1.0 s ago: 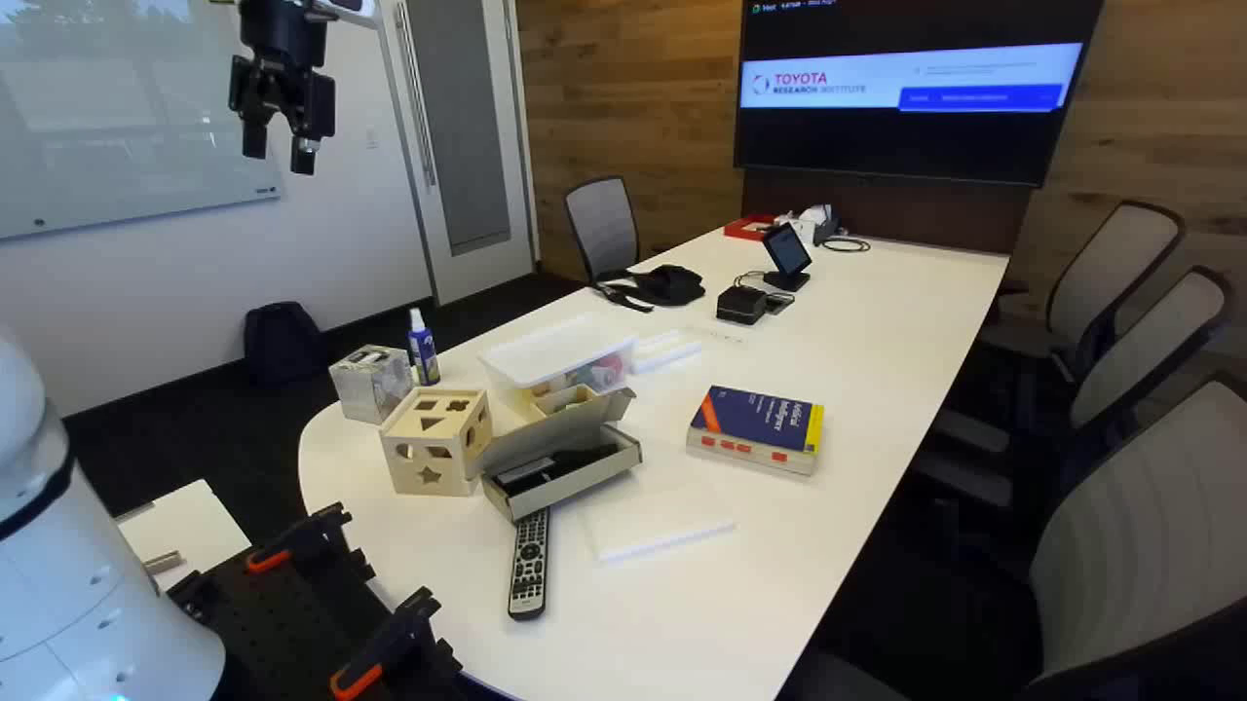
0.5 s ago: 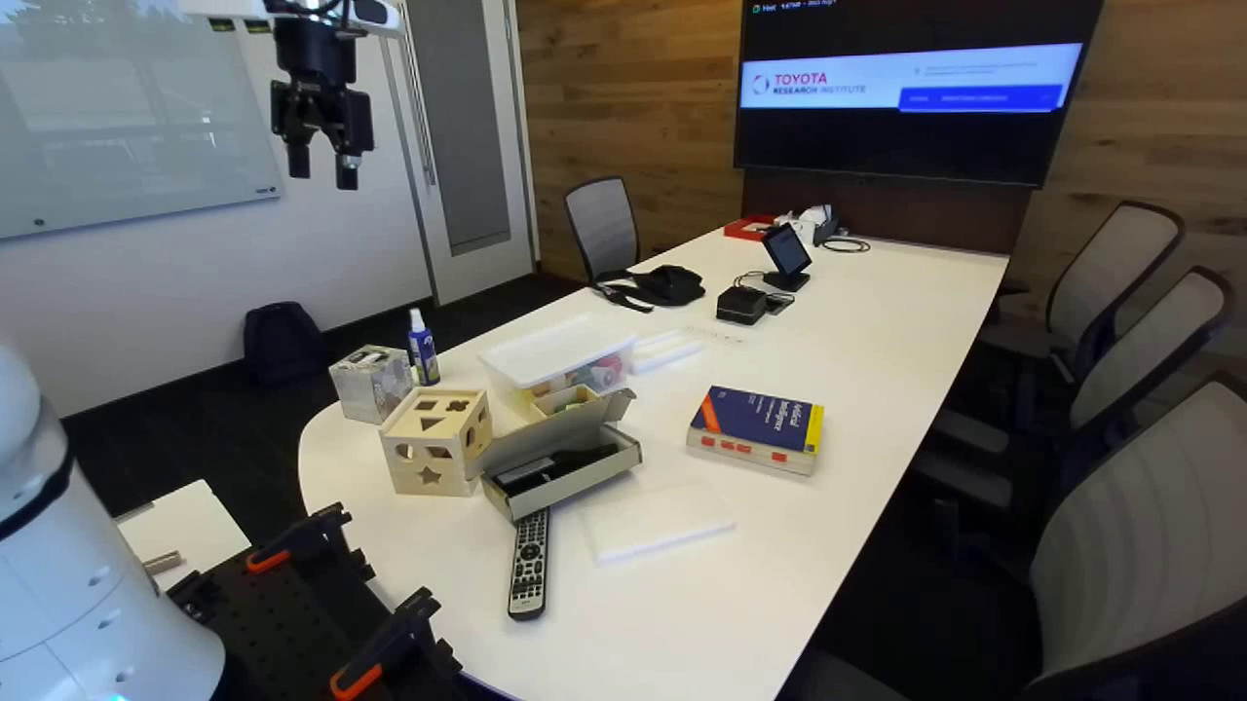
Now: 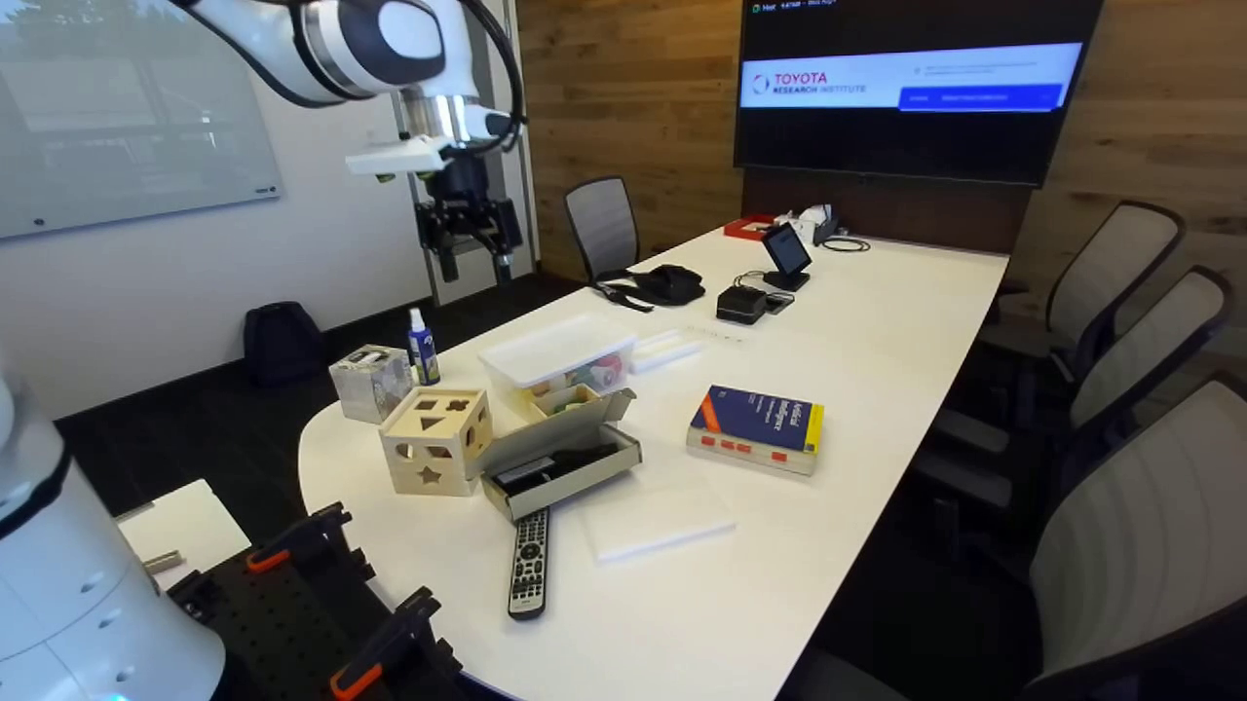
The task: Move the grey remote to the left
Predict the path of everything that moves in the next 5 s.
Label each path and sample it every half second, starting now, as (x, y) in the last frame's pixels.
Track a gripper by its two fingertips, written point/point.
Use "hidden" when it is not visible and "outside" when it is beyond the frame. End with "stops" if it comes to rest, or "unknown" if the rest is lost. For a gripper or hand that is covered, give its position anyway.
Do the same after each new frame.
grey remote control: (530, 561) (530, 561) (530, 561) (530, 561) (527, 563) (522, 565) (517, 566) (504, 570) (480, 511) (465, 470) (459, 445)
gripper: (502, 281)/(453, 278) (542, 413)/(489, 402) (547, 519)/(495, 500) (557, 549)/(507, 531) (553, 570)/(504, 550) (543, 573)/(517, 560) (533, 572)/(525, 568) (526, 589)/(520, 583) (507, 518)/(499, 515) (471, 485)/(461, 484) (465, 465)/(455, 466)

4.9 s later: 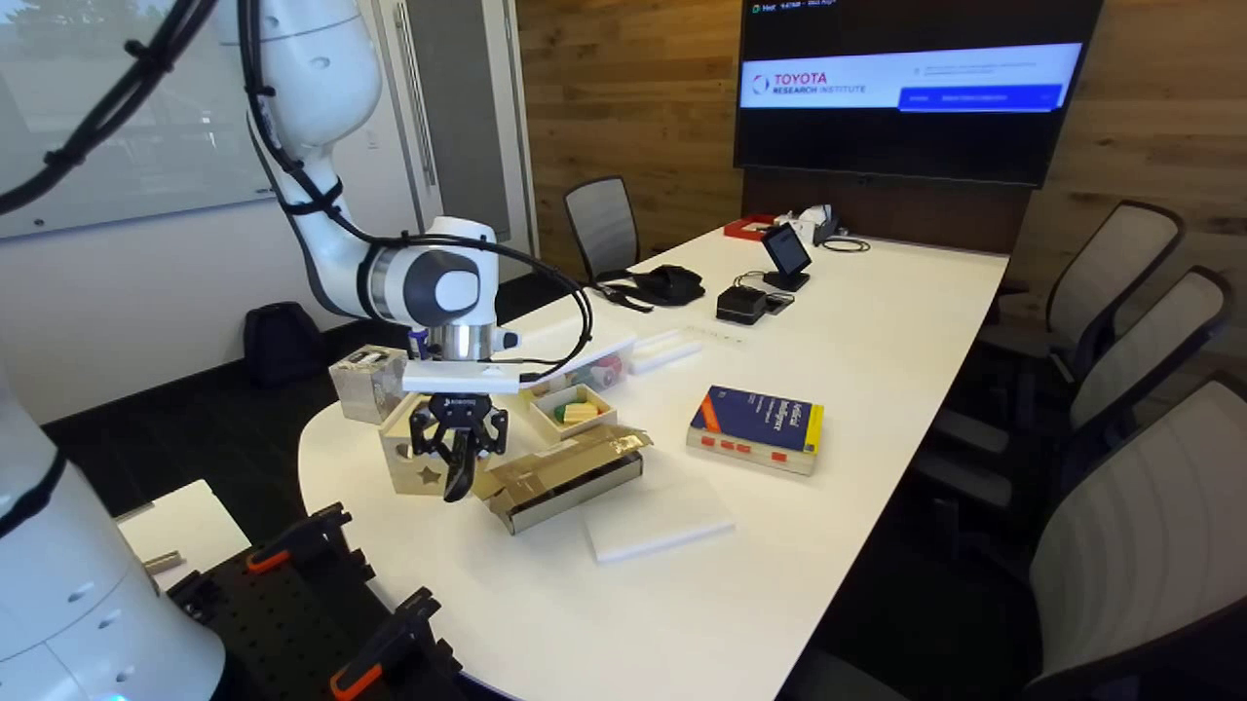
grey remote control: (462, 456) (452, 416) (450, 372) (448, 361) (448, 360) (448, 359) (447, 361) hidden hidden hidden hidden
gripper: (466, 473)/(456, 473) (455, 437)/(446, 438) (452, 390)/(443, 392) (455, 385)/(447, 386) (447, 385)/(441, 386) (445, 379)/(439, 380) (442, 382)/(436, 383) (449, 380)/(428, 381) (463, 366)/(425, 367) (495, 357)/(454, 357) (538, 353)/(496, 346)

